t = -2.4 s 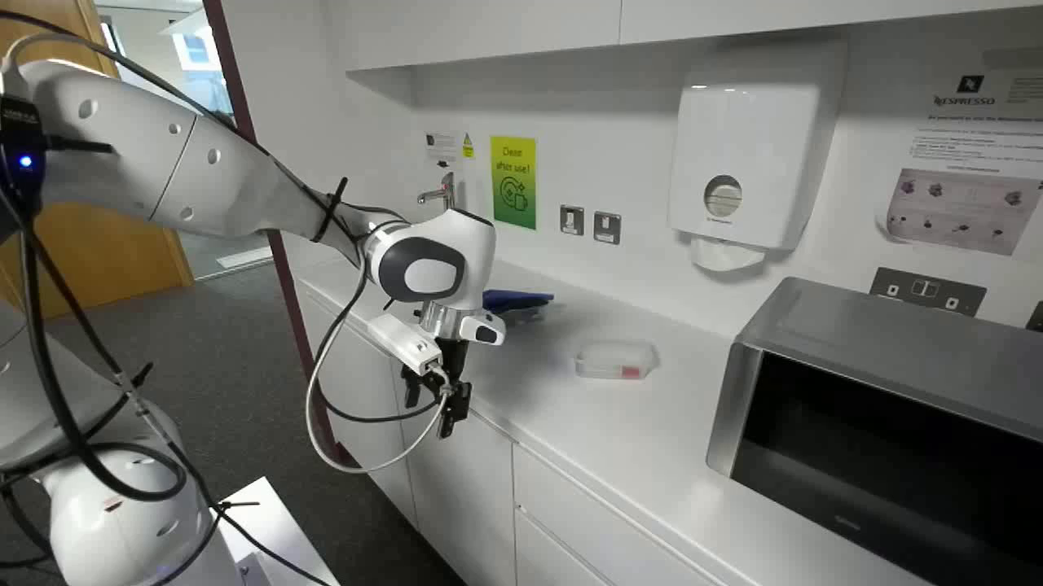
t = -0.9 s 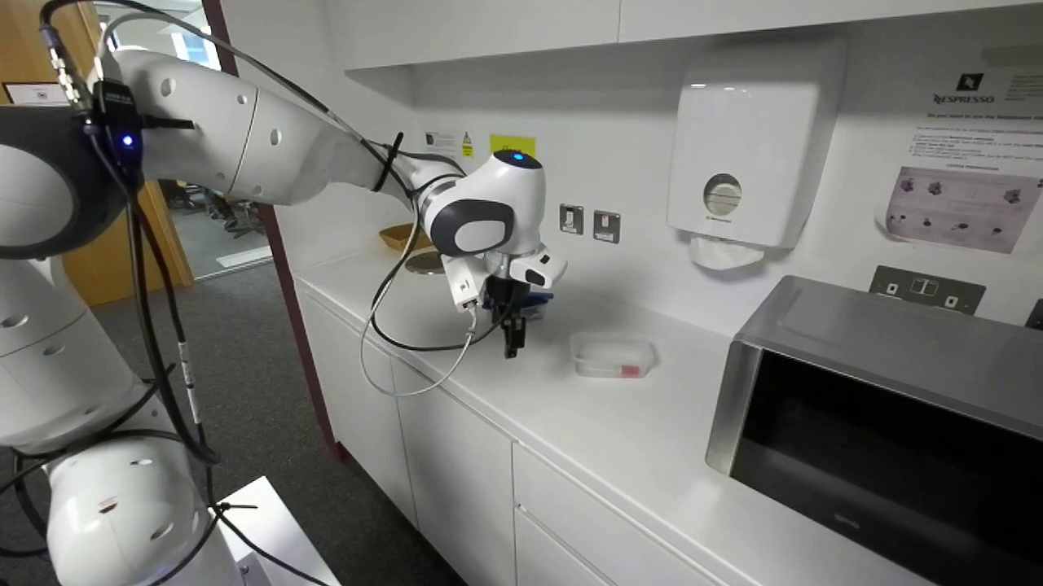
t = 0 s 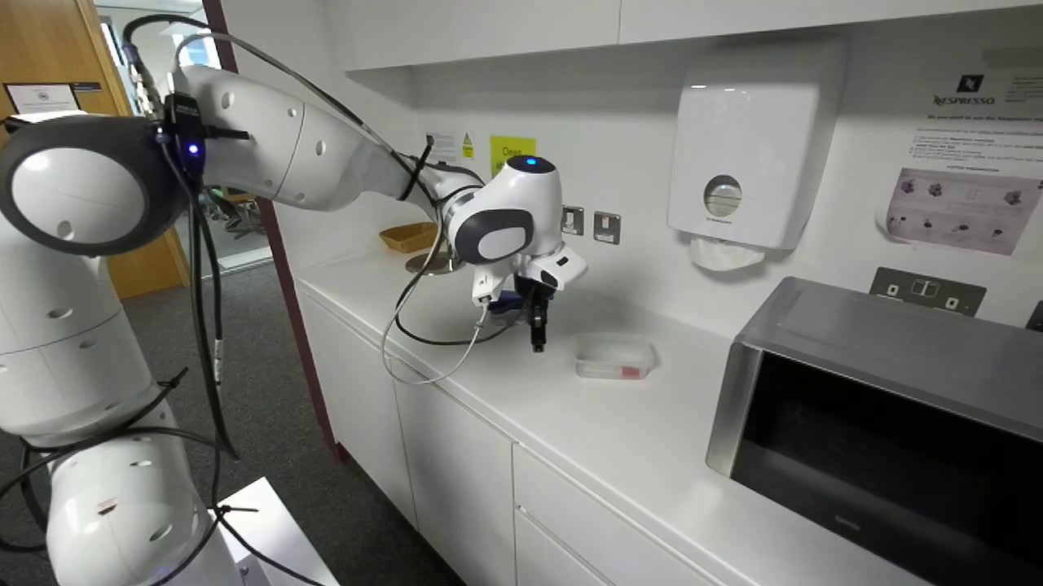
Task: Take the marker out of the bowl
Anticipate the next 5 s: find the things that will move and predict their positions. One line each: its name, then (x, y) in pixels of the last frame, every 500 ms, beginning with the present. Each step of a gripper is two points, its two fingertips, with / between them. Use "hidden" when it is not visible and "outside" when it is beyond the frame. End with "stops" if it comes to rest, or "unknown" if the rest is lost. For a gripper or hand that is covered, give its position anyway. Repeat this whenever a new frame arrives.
gripper: (540, 351)/(538, 318) (561, 340)/(565, 312) (587, 336)/(593, 310) (601, 348)/(606, 323) (601, 356)/(604, 332) (598, 366)/(599, 354) (599, 365)/(600, 350) (599, 352)/(599, 337) (602, 351)/(602, 336) (604, 359)/(603, 345) (605, 363)/(604, 348)

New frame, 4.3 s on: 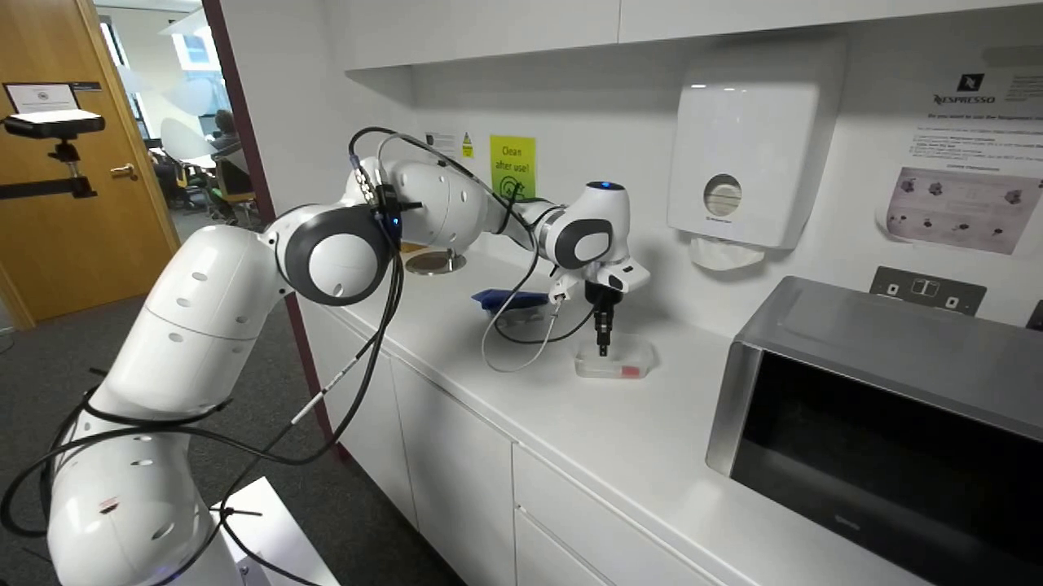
marker with red cap: (611, 370) (611, 370) (611, 371) (611, 372) (610, 373) (611, 375) (610, 377) (610, 376) (609, 355) (597, 330) (575, 328)
gripper: (604, 356)/(603, 342) (604, 363)/(604, 348) (603, 362)/(603, 348) (597, 370)/(596, 356) (599, 377)/(599, 363) (602, 380)/(602, 365) (597, 386)/(594, 370) (593, 384)/(591, 379) (596, 366)/(594, 360) (587, 335)/(585, 330) (559, 334)/(557, 330)

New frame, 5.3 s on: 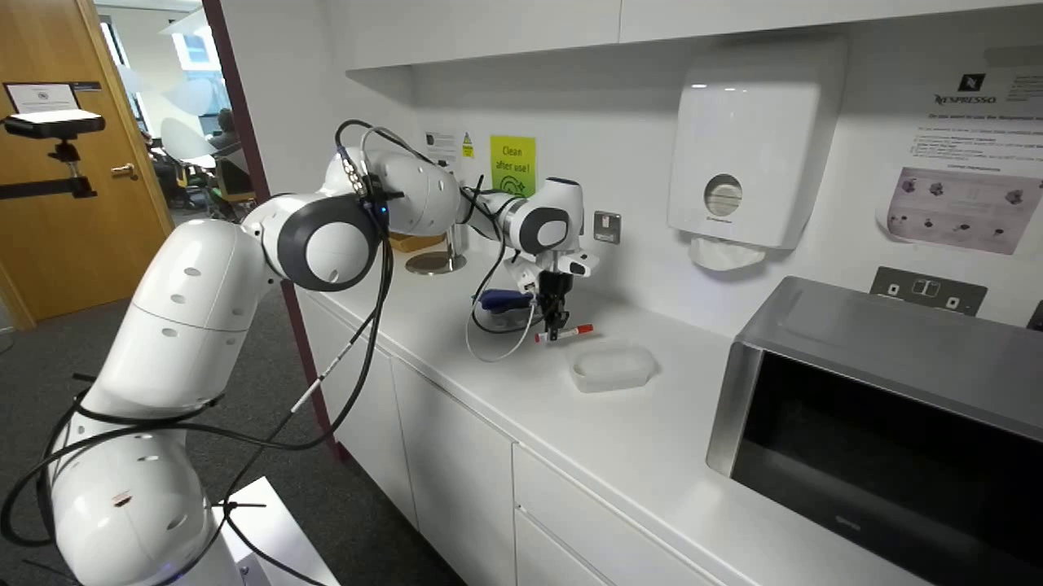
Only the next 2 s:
marker with red cap: (564, 334) (564, 351) stops
gripper: (553, 341)/(550, 337) (553, 358)/(549, 354) (554, 368)/(551, 363) (564, 354)/(553, 340) (546, 319)/(532, 301)

